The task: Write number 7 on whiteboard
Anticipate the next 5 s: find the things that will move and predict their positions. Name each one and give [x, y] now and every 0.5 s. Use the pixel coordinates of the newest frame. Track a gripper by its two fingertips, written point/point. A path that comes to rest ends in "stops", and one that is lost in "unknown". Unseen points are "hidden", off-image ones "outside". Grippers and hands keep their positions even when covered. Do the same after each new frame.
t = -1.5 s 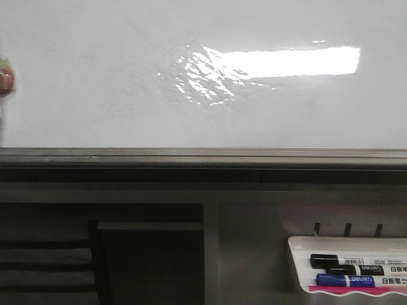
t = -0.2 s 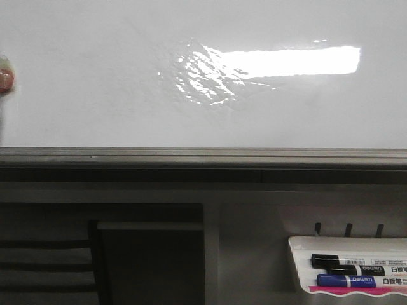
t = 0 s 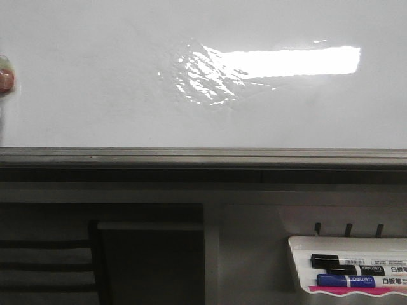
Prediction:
black whiteboard marker with taped red magnet: [3, 76] [3, 76] [3, 76] [3, 76] [3, 76] [3, 76] [3, 76] [3, 76] [3, 76] [33, 70] [85, 62]
left gripper: outside outside outside outside outside outside outside [6, 94]/[2, 80] [12, 98]/[11, 75] [35, 101]/[35, 70] [71, 102]/[69, 66]

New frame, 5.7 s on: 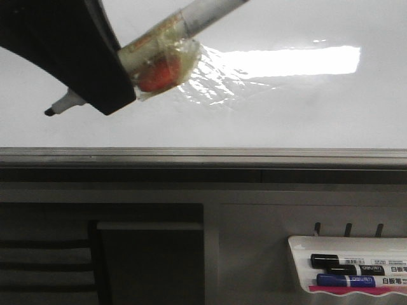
black whiteboard marker with taped red magnet: [156, 50] [165, 49] [167, 48] [170, 44] [180, 48] [293, 11] [325, 10] [300, 31] [271, 53] [282, 57] [301, 69]
left gripper: [121, 103]/[118, 60] [130, 105]/[127, 60] [132, 104]/[130, 58] [135, 100]/[134, 55] [134, 98]/[140, 61] [62, 42]/[63, 19] [20, 22]/[18, 5] [9, 19]/[8, 3] [11, 18]/[11, 2] [11, 17]/[11, 1] [12, 14]/[10, 1]
right gripper: outside [218, 29]/[224, 10] [180, 42]/[194, 27] [186, 43]/[198, 25] [196, 48]/[207, 29] outside [348, 10]/[368, 14] [314, 27]/[333, 32] [277, 48]/[296, 54] [287, 52]/[306, 58] [309, 64]/[328, 70]

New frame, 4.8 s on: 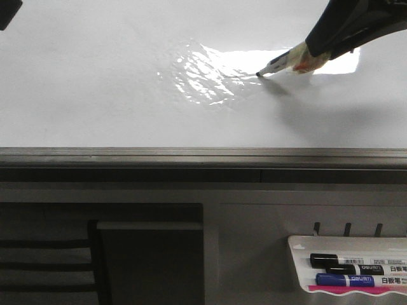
black whiteboard marker with taped red magnet: [303, 54] [297, 92] [312, 66] [327, 39] [342, 13] [345, 13] [347, 16] [254, 7] [74, 39] [53, 55] [45, 62]
left gripper: [11, 17]/[11, 1] [13, 10]/[9, 0] [109, 35]/[103, 12] [204, 60]/[197, 23] [300, 85]/[291, 35] [295, 72]/[291, 30] [295, 74]/[291, 33] [216, 54]/[212, 20] [58, 74]/[51, 46] [51, 89]/[56, 56] outside
right gripper: [310, 48]/[329, 55] [307, 86]/[327, 91] [337, 60]/[353, 61] [368, 34]/[379, 30] [398, 8]/[406, 0] [399, 8]/[406, 0] [401, 9]/[406, 0] outside outside outside outside

